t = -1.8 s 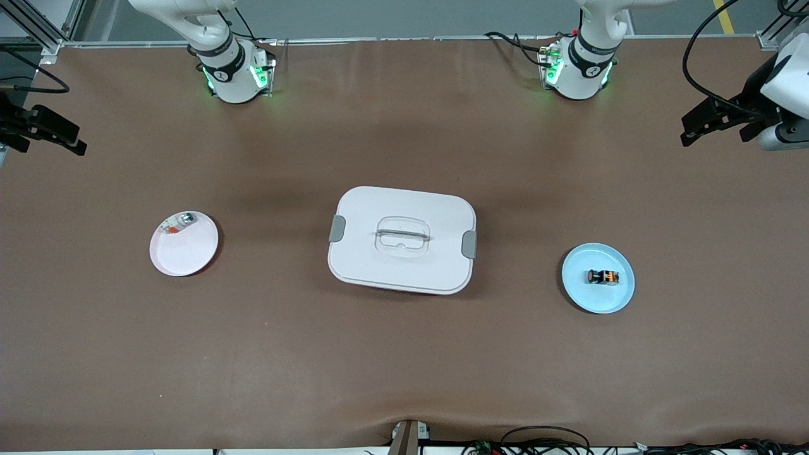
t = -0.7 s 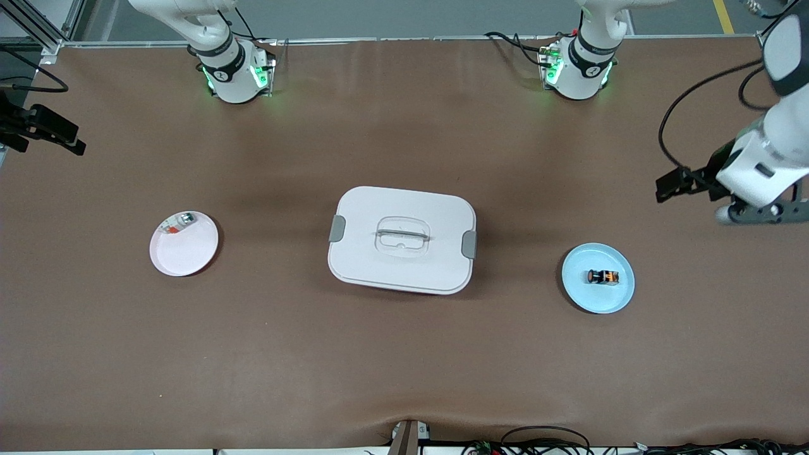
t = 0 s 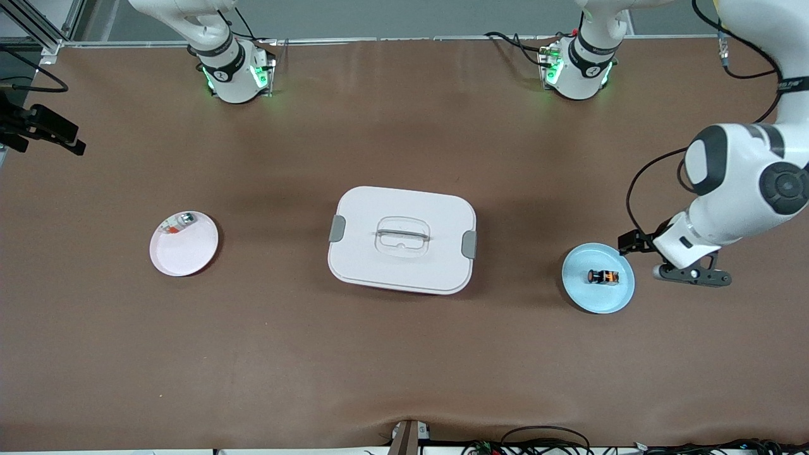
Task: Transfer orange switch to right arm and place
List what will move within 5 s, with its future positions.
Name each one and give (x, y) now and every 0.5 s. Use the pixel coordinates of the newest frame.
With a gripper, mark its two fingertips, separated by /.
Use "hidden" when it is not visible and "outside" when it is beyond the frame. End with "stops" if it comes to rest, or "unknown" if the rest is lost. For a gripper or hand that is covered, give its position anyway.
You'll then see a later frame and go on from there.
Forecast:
orange and black switch: (603, 277) (603, 277) (602, 276) (602, 276) (603, 273) (607, 263) (597, 248) (543, 235) (471, 209) (411, 175) (378, 161)
robot's left gripper: (622, 253)/(662, 258) (603, 270)/(639, 276) (593, 277)/(627, 282) (588, 279)/(620, 283) (589, 278)/(614, 281) (603, 270)/(630, 270) (591, 255)/(619, 253) (531, 243)/(557, 235) (456, 218)/(478, 201) (391, 184)/(411, 161) (361, 173)/(381, 150)
robot's right gripper: (28, 147)/(81, 150) (28, 147)/(81, 150) (28, 147)/(81, 150) (28, 147)/(81, 150) (28, 148)/(82, 150) (26, 147)/(79, 150) (30, 148)/(83, 151) (54, 151)/(107, 152) (157, 117)/(210, 120) (261, 102)/(309, 104) (302, 118)/(339, 116)

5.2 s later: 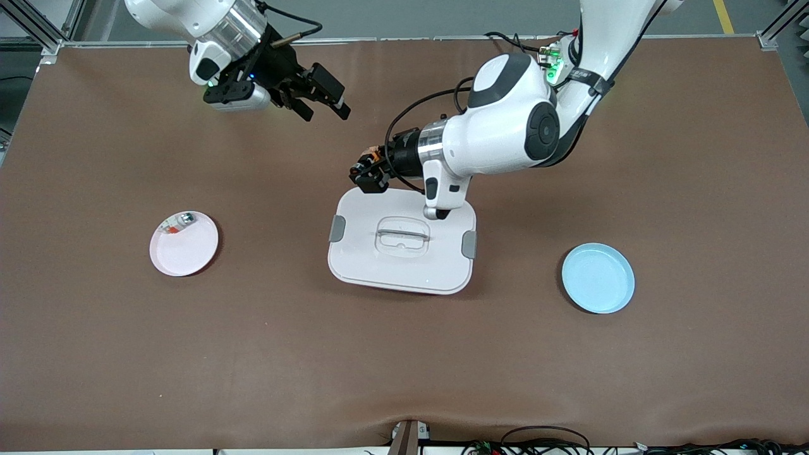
orange and black switch: (368, 162) (361, 158) (354, 154) (353, 153) (354, 153) (353, 153) (347, 150) (330, 138) (280, 140) (206, 156) (170, 180)
robot's left gripper: (353, 177)/(372, 154) (342, 169)/(360, 145) (339, 166)/(357, 141) (339, 166)/(357, 141) (340, 167)/(357, 142) (340, 167)/(357, 142) (340, 174)/(362, 139) (375, 202)/(397, 168) (464, 241)/(489, 209) (543, 250)/(578, 223) (627, 240)/(673, 220)
robot's right gripper: (312, 117)/(346, 116) (323, 131)/(356, 132) (333, 140)/(366, 144) (337, 144)/(370, 149) (352, 148)/(374, 150) (357, 149)/(372, 151) (357, 149)/(372, 151) (338, 129)/(354, 131) (285, 127)/(304, 122) (201, 150)/(218, 136) (152, 190)/(164, 175)

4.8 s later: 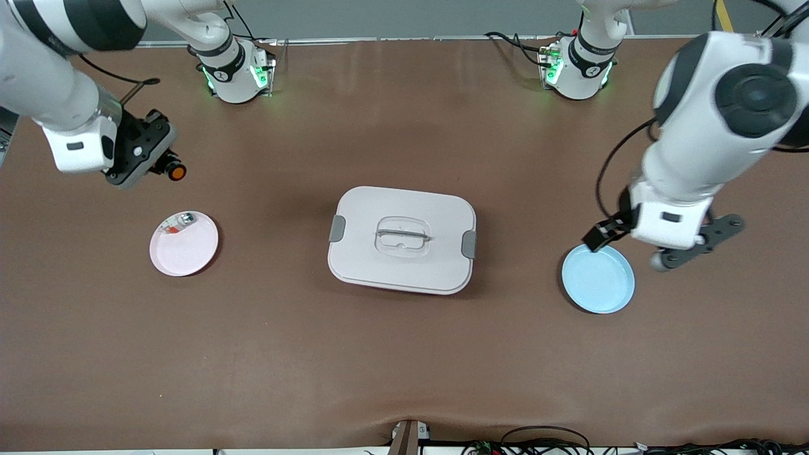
orange and black switch: (172, 168) (167, 196) (164, 223) (170, 240) (182, 243) (189, 242) stops
robot's left gripper: (594, 247)/(635, 224) (655, 223)/(707, 208) (692, 186)/(749, 179) (689, 172)/(745, 167) (683, 172)/(739, 167) stops
robot's right gripper: (159, 170)/(173, 155) (146, 208)/(156, 193) (148, 230)/(158, 216) (156, 249)/(164, 235) (172, 253)/(178, 239) (180, 248)/(186, 234) (182, 247)/(187, 234) (180, 250)/(188, 231) (171, 258)/(183, 228) (153, 259)/(173, 230) (142, 252)/(177, 237)

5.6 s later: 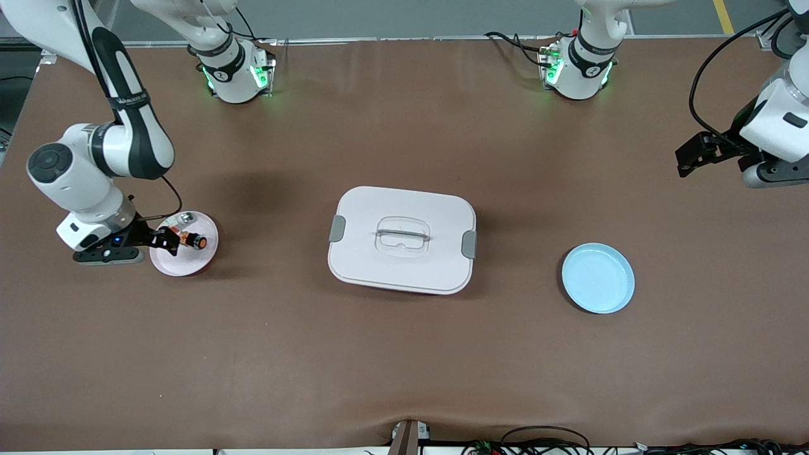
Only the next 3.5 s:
robot's left gripper: (682, 172)/(738, 167) (682, 173)/(738, 167) (682, 173)/(737, 167) (682, 173)/(737, 167) (682, 172)/(738, 167) (681, 171)/(736, 167) (667, 168)/(721, 166) (667, 168)/(721, 166)
robot's right gripper: (135, 255)/(172, 252) (121, 255)/(161, 253) (116, 227)/(157, 228) (85, 190)/(131, 191) (59, 170)/(108, 172) (41, 155)/(92, 157) (39, 154)/(91, 156) (32, 151)/(85, 154)

